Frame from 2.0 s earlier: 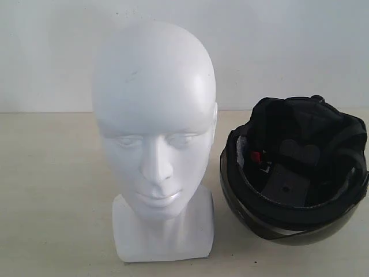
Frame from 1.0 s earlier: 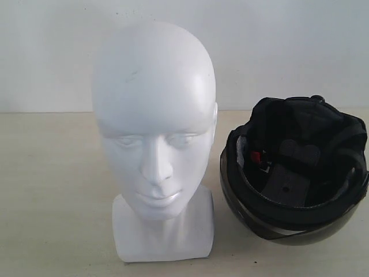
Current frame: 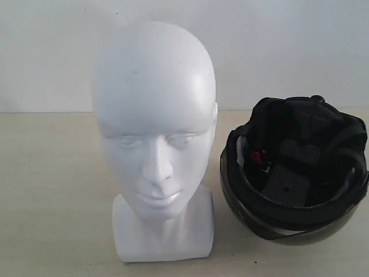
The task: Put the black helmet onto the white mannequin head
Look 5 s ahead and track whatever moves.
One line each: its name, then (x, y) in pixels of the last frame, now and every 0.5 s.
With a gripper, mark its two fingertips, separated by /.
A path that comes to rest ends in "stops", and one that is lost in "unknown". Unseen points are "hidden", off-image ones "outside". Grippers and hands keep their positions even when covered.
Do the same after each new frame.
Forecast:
black helmet with tinted visor: (294, 170) (294, 170) (294, 170) (294, 170) (294, 170) (294, 170) (295, 171) (299, 173) (300, 174) (302, 172) (301, 171)
right black gripper: outside outside outside (283, 128)/(284, 140) (286, 153)/(288, 165) (295, 158)/(297, 169) (292, 162)/(295, 173) (303, 176)/(307, 187) (306, 178)/(310, 191) (306, 177)/(310, 189) (300, 174)/(309, 184)

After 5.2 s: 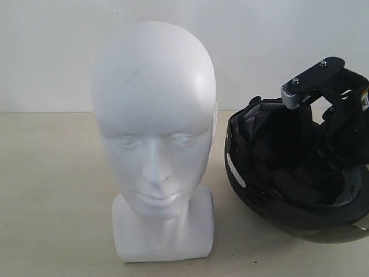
black helmet with tinted visor: (300, 170) (301, 170) (301, 168) (303, 166) (306, 162) (309, 159) (327, 85) (347, 1) hidden hidden hidden
right black gripper: (296, 172)/(307, 181) (291, 178)/(306, 185) (276, 205)/(301, 199) (271, 212)/(297, 201) (273, 205)/(294, 195) (276, 199)/(291, 189) outside outside outside outside outside

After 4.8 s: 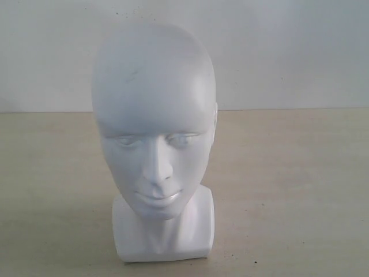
black helmet with tinted visor: hidden (229, 1) hidden hidden hidden hidden (37, 3) (35, 8) (32, 14) (36, 27) (55, 37)
right black gripper: outside outside outside outside outside outside outside outside (95, 0)/(107, 6) (103, 0)/(111, 14) (132, 0)/(132, 16)

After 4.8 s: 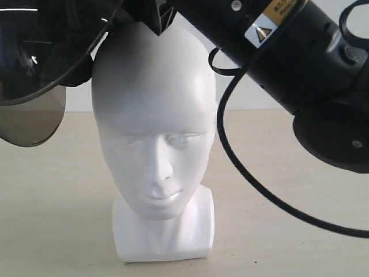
black helmet with tinted visor: (43, 35) (72, 39) (98, 45) (110, 54) (122, 63) (128, 68) (131, 70) (137, 78) (142, 89) stops
right black gripper: (118, 0)/(118, 16) (152, 0)/(153, 15) (179, 2)/(182, 18) (181, 9)/(182, 34) (184, 17)/(182, 51) (183, 19)/(180, 58) (181, 18)/(180, 58) (193, 25)/(188, 68) (227, 40)/(221, 85) (277, 14)/(296, 45) outside
left black gripper: outside outside outside outside outside outside outside (128, 4)/(125, 0) (143, 19)/(142, 2) stops

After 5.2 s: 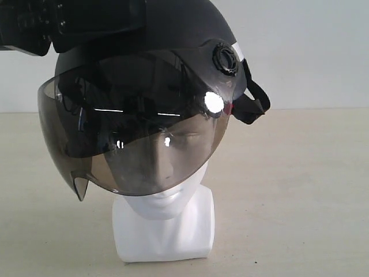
black helmet with tinted visor: (144, 89) (144, 89) (144, 89) (144, 89) (143, 90) (143, 92) (144, 97) (144, 98) (144, 98) (144, 98) (146, 101)
right black gripper: outside outside outside outside (195, 19)/(200, 37) (193, 5)/(197, 39) (205, 20)/(206, 61) (206, 24)/(206, 63) (206, 24)/(206, 63) (208, 23)/(209, 63) (221, 86)/(222, 110)
left black gripper: (145, 20)/(144, 3) (145, 21)/(144, 4) (145, 24)/(144, 6) (145, 26)/(144, 8) (145, 28)/(145, 10) (145, 32)/(145, 13) (145, 32)/(145, 13) (143, 36)/(142, 16) (136, 47)/(135, 28) (138, 60)/(135, 39) (130, 40)/(129, 18)

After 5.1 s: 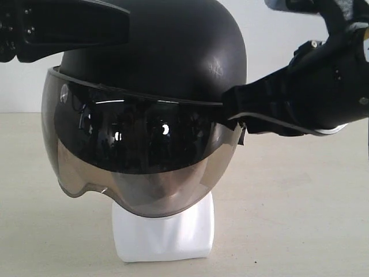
right black gripper: (223, 98)/(225, 119) (281, 5)/(286, 36) (277, 33)/(280, 51) (197, 3)/(201, 17) (112, 9)/(118, 23) (81, 25)/(92, 48) (86, 32)/(106, 65) (70, 38)/(104, 88) (75, 87)/(120, 134) (76, 87)/(123, 132) (82, 87)/(134, 127)
left black gripper: (128, 36)/(128, 14) (129, 44)/(129, 24) (110, 0)/(108, 0) outside outside outside outside outside outside outside outside

